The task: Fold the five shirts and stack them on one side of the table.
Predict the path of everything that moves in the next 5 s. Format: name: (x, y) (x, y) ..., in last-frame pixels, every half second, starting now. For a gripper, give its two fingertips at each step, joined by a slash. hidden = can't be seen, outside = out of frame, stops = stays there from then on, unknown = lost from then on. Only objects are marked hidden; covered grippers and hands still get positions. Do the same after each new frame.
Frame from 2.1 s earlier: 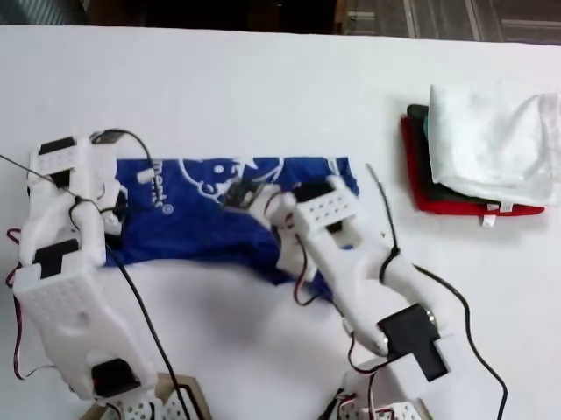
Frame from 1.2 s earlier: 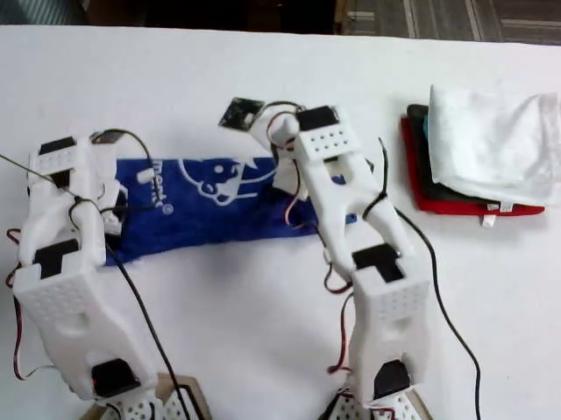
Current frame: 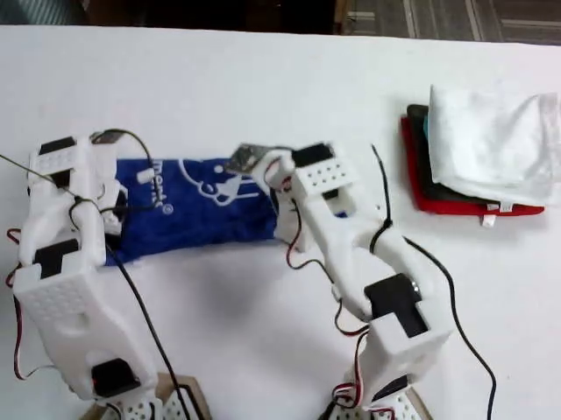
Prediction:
right gripper: (295, 239)/(304, 234) (288, 228)/(296, 223) (280, 217)/(288, 212) (270, 202)/(278, 197) (279, 189)/(287, 184) (319, 194)/(327, 191) (341, 205)/(350, 203) (310, 215)/(318, 211) (278, 210)/(286, 205) (286, 195)/(294, 190) (319, 200)/(328, 197)

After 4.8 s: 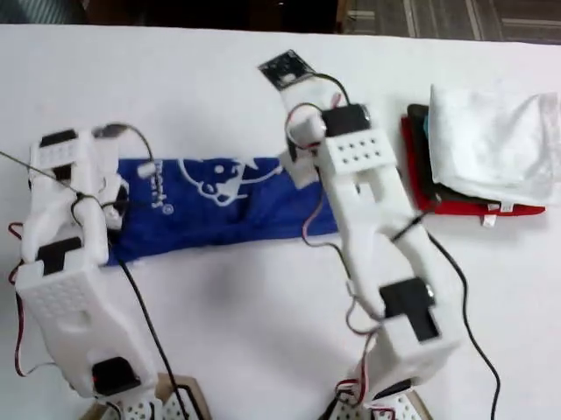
blue printed shirt: (224, 202) (224, 202) (224, 202) (209, 202) (152, 208) (141, 211) (169, 203) (198, 195) (205, 195) (206, 198) (208, 200)
left gripper: (118, 226)/(110, 227) (117, 217)/(102, 219) (116, 208)/(94, 212) (98, 201)/(86, 205) (37, 207)/(29, 212) (43, 208)/(35, 212) (133, 194)/(125, 195) (222, 180)/(214, 178) (202, 171)/(189, 171) (153, 164)/(135, 165) (105, 156)/(81, 160)
right gripper: (310, 186)/(319, 183) (332, 221)/(341, 218) (354, 256)/(363, 254) (366, 279)/(375, 278) (361, 294)/(369, 293) (362, 306)/(371, 304) (362, 306)/(371, 304) (362, 306)/(371, 304) (362, 301)/(370, 299) (361, 295)/(370, 293) (360, 289)/(369, 287)

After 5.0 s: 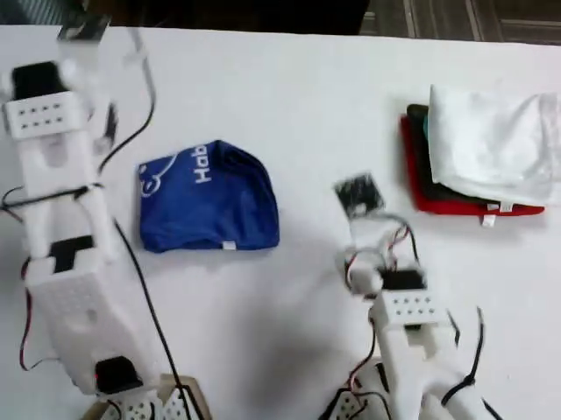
blue printed shirt: (208, 200) (208, 200) (208, 199) (209, 198) (209, 197) (207, 197) (196, 197) (190, 197) (190, 197) (194, 197) (199, 196)
left gripper: (105, 156)/(81, 160) (39, 233)/(30, 239) (1, 274)/(0, 281) (27, 244)/(21, 250) (130, 179)/(114, 180) (159, 182)/(143, 182) (151, 174)/(137, 175) (132, 172)/(120, 174) (96, 179)/(86, 181) (68, 187)/(58, 190) (71, 193)/(61, 196)
right gripper: (360, 289)/(369, 287) (275, 238)/(284, 234) (239, 192)/(247, 187) (273, 159)/(282, 154) (298, 152)/(307, 149) (306, 173)/(316, 169) (282, 208)/(291, 203) (258, 231)/(267, 226) (234, 238)/(243, 232) (237, 239)/(246, 233) (243, 209)/(253, 202)

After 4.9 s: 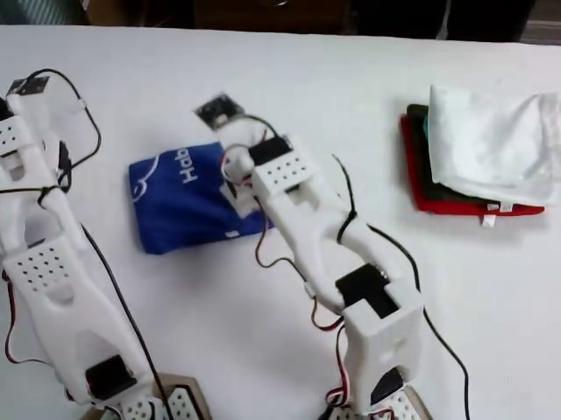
left gripper: (64, 189)/(54, 192) (99, 208)/(89, 210) (146, 244)/(130, 243) (154, 252)/(139, 250) (158, 251)/(146, 249) (163, 249)/(152, 248) (162, 248)/(152, 248) (132, 246)/(122, 248) (102, 245)/(92, 248) (80, 243)/(69, 248) (71, 246)/(61, 250)
right gripper: (245, 217)/(254, 211) (234, 176)/(247, 168) (234, 179)/(256, 168) (240, 179)/(263, 168) (241, 178)/(265, 167) (243, 176)/(267, 165) (244, 176)/(269, 165) (244, 181)/(270, 170) (243, 187)/(271, 175) (238, 192)/(270, 180) (233, 201)/(267, 187)

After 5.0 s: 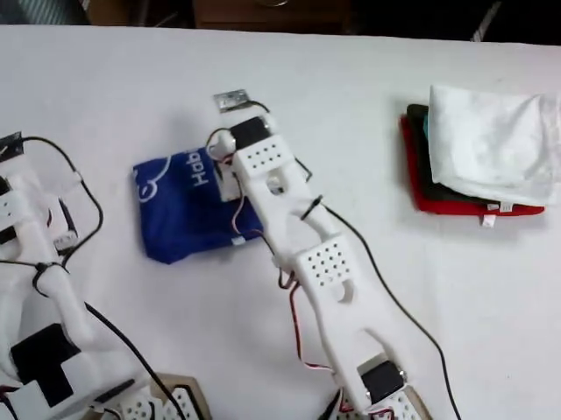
blue printed shirt: (202, 201) (202, 202) (205, 201) (222, 192) (263, 164) (322, 143) (395, 126) (467, 109) (480, 117) (493, 125) (500, 129)
left gripper: (71, 246)/(61, 250) (72, 247)/(62, 251) (72, 247)/(62, 251) (72, 247)/(62, 251) (72, 247)/(62, 251) (74, 245)/(64, 249) (78, 241)/(68, 246) (82, 238)/(72, 242) stops
right gripper: (233, 201)/(267, 187) (234, 204)/(261, 192) (238, 204)/(253, 197) (253, 196)/(263, 191) (286, 170)/(295, 167) (346, 155)/(354, 152) (422, 146)/(430, 145) (498, 136)/(507, 137) (515, 145)/(523, 146) (532, 153)/(540, 155) (553, 153)/(557, 158)

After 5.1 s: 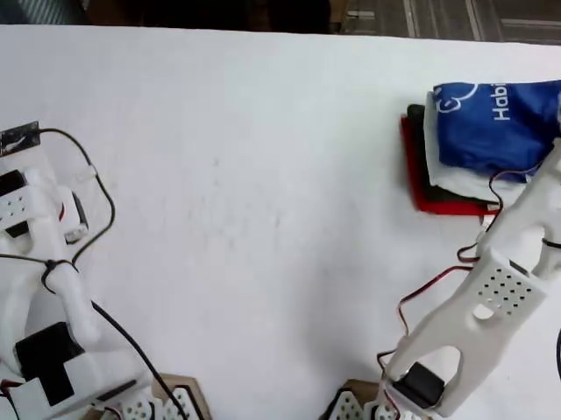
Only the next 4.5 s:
blue printed shirt: (501, 129) (501, 132) (500, 152) (498, 146) stops
left gripper: (82, 238)/(72, 242) (82, 238)/(72, 242) (82, 238)/(72, 242) (82, 238)/(72, 242) (90, 223)/(79, 227) (128, 281)/(117, 281) (152, 324)/(142, 322) (164, 331)/(155, 330) stops
right gripper: (558, 152)/(559, 158) (477, 145)/(486, 147) (472, 178)/(480, 179) (527, 153)/(536, 157) (525, 130)/(533, 133) (502, 123)/(513, 127) (420, 237)/(430, 236) (373, 311)/(382, 310) (365, 317)/(374, 316) (365, 316)/(373, 315)

